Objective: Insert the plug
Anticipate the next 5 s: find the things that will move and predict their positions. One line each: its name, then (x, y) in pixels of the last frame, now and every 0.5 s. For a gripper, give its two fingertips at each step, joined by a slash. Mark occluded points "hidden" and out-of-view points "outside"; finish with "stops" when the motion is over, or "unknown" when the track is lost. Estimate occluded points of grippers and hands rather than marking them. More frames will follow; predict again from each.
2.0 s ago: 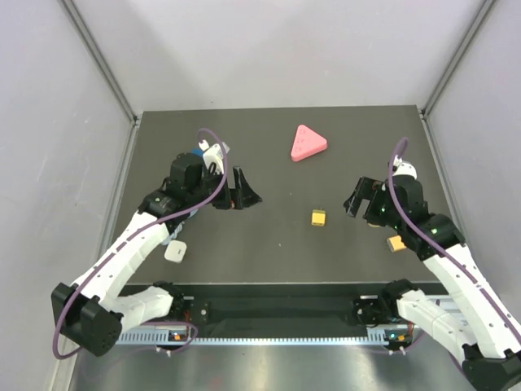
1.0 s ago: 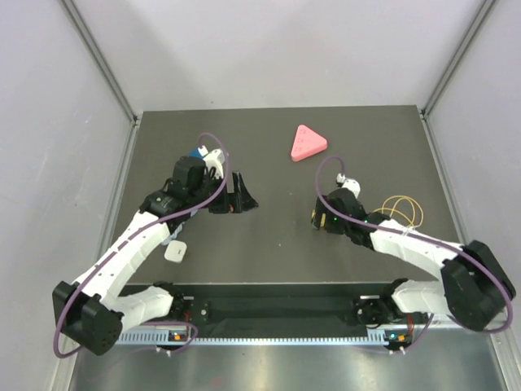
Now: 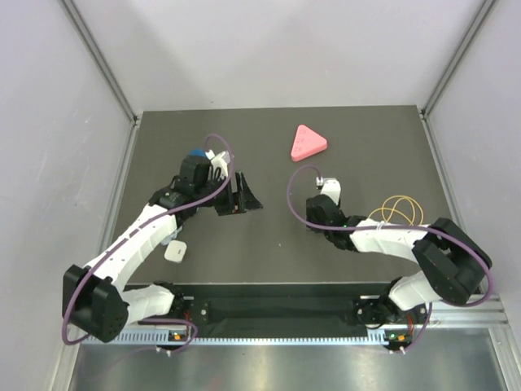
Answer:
yellow plug adapter: hidden hidden (294, 215) (286, 222) (282, 227) (282, 226) (293, 207) (299, 190) (303, 188) (305, 189) (317, 187)
robot's left gripper: (246, 210)/(262, 206) (248, 212)/(262, 209) (257, 214)/(268, 211) (275, 220)/(284, 217) (281, 224)/(286, 222) (283, 225)/(286, 223) (290, 204)/(292, 202) (293, 185)/(294, 183) (299, 189)/(298, 187) (299, 190)/(299, 188) (297, 201)/(299, 195)
robot's right gripper: (309, 218)/(323, 218) (310, 218)/(321, 218) (295, 221)/(305, 217) (284, 228)/(293, 222) (281, 231)/(290, 224) (275, 234)/(291, 224) (288, 216)/(301, 215) (299, 203)/(301, 203) (301, 193)/(301, 194) (303, 191)/(303, 192) (318, 188)/(320, 189)

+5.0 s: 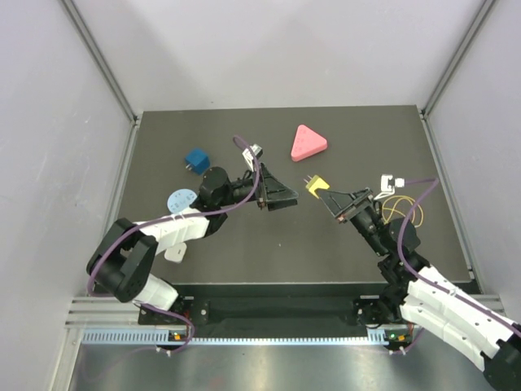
yellow plug adapter: (317, 187) (321, 192) (321, 203) (318, 204) (321, 199) (319, 198) (315, 201) (302, 206) (276, 215) (272, 216) (269, 215)
round light-blue power strip with cord: (182, 207) (182, 207) (182, 207) (183, 207) (201, 214) (236, 221) (260, 224) (269, 226) stops
robot's left gripper: (298, 201)/(299, 194) (230, 197)/(245, 183) (157, 224)/(166, 202) (169, 225)/(177, 211) (183, 221)/(184, 221) (221, 224)/(222, 223) (246, 227)/(251, 221) (239, 215)/(252, 206) (214, 213)/(226, 203) (208, 216)/(221, 207) (207, 217)/(220, 208)
robot's right gripper: (318, 188)/(319, 189) (321, 192)/(325, 193) (319, 205)/(323, 205) (317, 206)/(321, 206) (319, 206)/(323, 206) (318, 202)/(324, 201) (316, 211)/(323, 210) (302, 206)/(308, 206) (269, 214)/(276, 216) (269, 218)/(276, 219) (267, 213)/(273, 215)

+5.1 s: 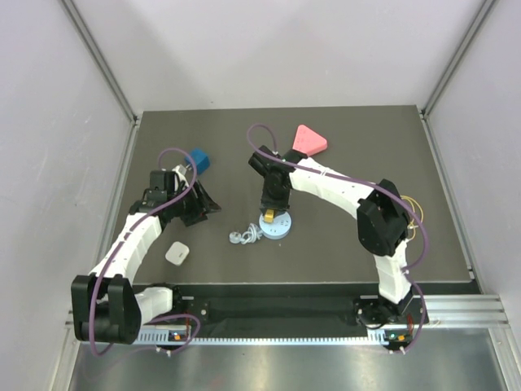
yellow plug adapter: (269, 215) (269, 215) (270, 214) (269, 216) (268, 218) (267, 218) (264, 218) (258, 216) stops
robot's left gripper: (207, 217)/(220, 208) (207, 217)/(219, 209) (206, 217)/(219, 208) (206, 216)/(219, 208) (206, 216)/(219, 208) (207, 216)/(219, 208) (205, 218)/(220, 208) (201, 224)/(219, 207) (171, 227)/(187, 206) (169, 254)/(181, 231) (175, 269)/(186, 247)
robot's right gripper: (267, 214)/(273, 216) (268, 215)/(274, 216) (268, 214)/(274, 215) (267, 216)/(273, 218) (266, 218)/(273, 219) (266, 220)/(272, 221) (259, 218)/(265, 219) (251, 215)/(263, 216) (254, 201)/(281, 201) (265, 209)/(291, 206) (266, 208)/(290, 203)

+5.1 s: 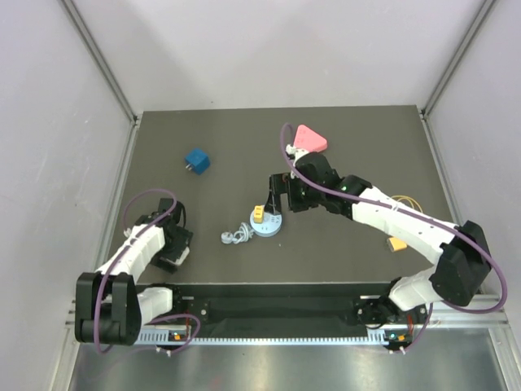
white square plug adapter: (177, 253) (178, 253) hidden hidden (276, 233) (280, 227) (284, 221) (288, 211) (284, 209) (279, 214) (280, 216)
robot's left gripper: (175, 269)/(186, 247) (180, 249)/(194, 234) (223, 221)/(243, 222) (257, 231)/(273, 243) (262, 230)/(277, 245) (263, 231)/(277, 246) (255, 219)/(278, 236) (231, 207)/(244, 204) (224, 224)/(233, 219) (227, 233)/(234, 230) (220, 230)/(237, 222)
robot's right gripper: (266, 209)/(291, 204) (274, 211)/(298, 207) (283, 200)/(300, 194) (276, 222)/(285, 219) (269, 237)/(275, 236) (267, 242)/(269, 242) (278, 223)/(280, 223) (285, 209)/(289, 209) (280, 208)/(283, 208) (272, 213)/(275, 214) (277, 214)/(281, 214)

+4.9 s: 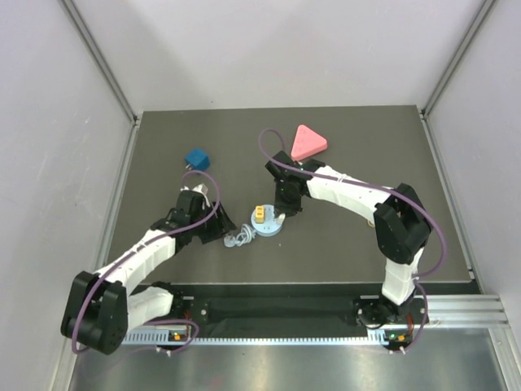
robot's left gripper: (223, 235)/(236, 228) (212, 218)/(233, 212) (204, 213)/(228, 209) stops

